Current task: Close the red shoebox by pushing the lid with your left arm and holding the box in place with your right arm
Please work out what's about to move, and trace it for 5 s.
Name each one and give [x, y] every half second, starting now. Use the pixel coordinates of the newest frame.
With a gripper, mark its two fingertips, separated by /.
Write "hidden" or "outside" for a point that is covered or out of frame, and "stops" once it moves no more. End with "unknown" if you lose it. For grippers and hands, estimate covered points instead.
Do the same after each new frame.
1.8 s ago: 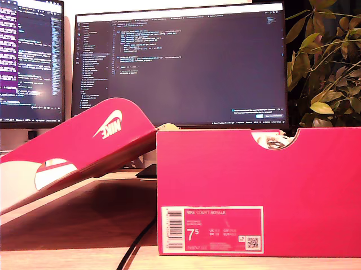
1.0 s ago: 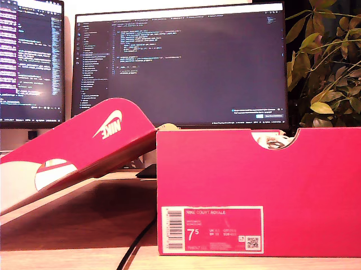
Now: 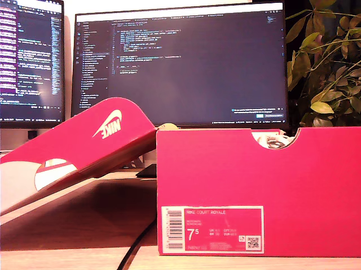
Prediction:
red Nike shoebox: [214, 181] [214, 181] [214, 181] [214, 181] [217, 181] [227, 178] [221, 148] [219, 129] [220, 129] [217, 156] [221, 165]
left gripper: outside outside outside [10, 170]/[3, 170] [11, 180]/[3, 181] [24, 167]/[12, 170] [19, 93]/[9, 96] [15, 50]/[6, 53] [12, 51]/[3, 54] [12, 37]/[3, 39] [17, 19]/[3, 36]
right gripper: outside outside outside outside [320, 159]/[333, 163] [320, 162]/[333, 165] [318, 163]/[329, 167] [316, 165]/[327, 168] [315, 167]/[326, 170] stops

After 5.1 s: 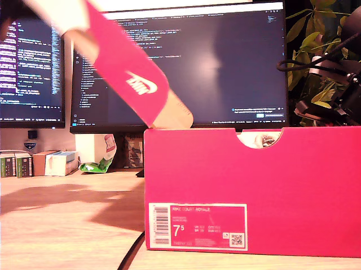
red Nike shoebox: [223, 165] [232, 170] [208, 180] [209, 181] [209, 182] [211, 182] [213, 182] [212, 182] [210, 182] [207, 182] [206, 182]
left gripper: [18, 16]/[2, 37] [54, 8]/[44, 11] outside [65, 84]/[56, 70] [47, 165]/[34, 170] [49, 170]/[36, 174] [51, 174]/[39, 177] [49, 175]/[37, 178] [45, 173]/[32, 176] [40, 172]/[28, 175] [37, 176]/[24, 179]
right gripper: [312, 168]/[324, 171] [313, 143]/[323, 146] [316, 114]/[324, 114] [317, 116]/[326, 119] [319, 117]/[328, 119] [312, 135]/[322, 138] [305, 154]/[316, 157] [301, 161]/[312, 164] [298, 160]/[309, 164] [295, 160]/[306, 163] [293, 160]/[305, 163]

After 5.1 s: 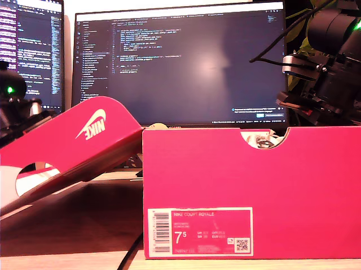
red Nike shoebox: [206, 182] [206, 182] [212, 176] [217, 169] [227, 165] [240, 172] [243, 172] [253, 172] [251, 195] stops
left gripper: [36, 177]/[24, 180] [36, 172]/[25, 174] [30, 135]/[18, 138] [33, 82]/[19, 88] [39, 38]/[24, 51] [94, 11]/[86, 18] [132, 4]/[127, 6] [144, 1]/[129, 4] [158, 2]/[120, 8] outside outside
right gripper: [293, 160]/[305, 163] [293, 160]/[305, 163] [296, 160]/[307, 164] [297, 161]/[309, 164] [297, 161]/[308, 164] [291, 160]/[302, 164] [291, 144]/[302, 147] [313, 93]/[324, 96] outside outside outside

